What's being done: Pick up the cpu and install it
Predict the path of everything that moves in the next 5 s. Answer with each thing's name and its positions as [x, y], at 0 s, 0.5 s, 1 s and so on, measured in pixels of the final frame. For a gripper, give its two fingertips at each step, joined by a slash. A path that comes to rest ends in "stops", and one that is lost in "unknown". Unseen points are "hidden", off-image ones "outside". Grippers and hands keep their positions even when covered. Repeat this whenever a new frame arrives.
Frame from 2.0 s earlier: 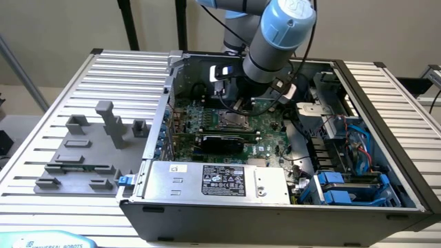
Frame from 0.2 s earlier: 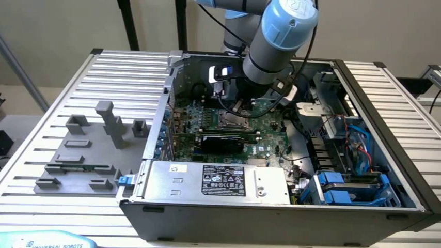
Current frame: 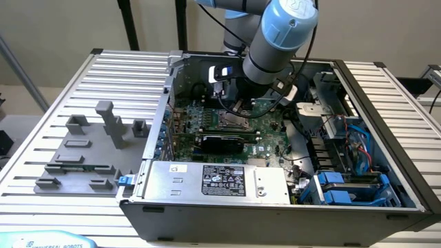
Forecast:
gripper: [236, 111]/[236, 111] [236, 111]/[236, 111] [236, 112]/[236, 111] [234, 113]/[235, 113] [233, 114]/[233, 114] [232, 115]/[232, 115] [229, 115]/[229, 115] [226, 115]/[226, 115] [226, 116]/[226, 116] stops

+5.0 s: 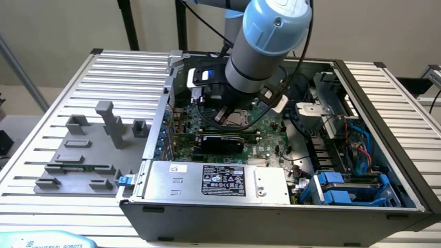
gripper: [223, 118]/[223, 118] [222, 120]/[222, 120] [221, 122]/[221, 121] [221, 121]/[221, 121] [220, 121]/[220, 121] [218, 122]/[219, 122] [218, 123]/[218, 123] [217, 124]/[217, 124] stops

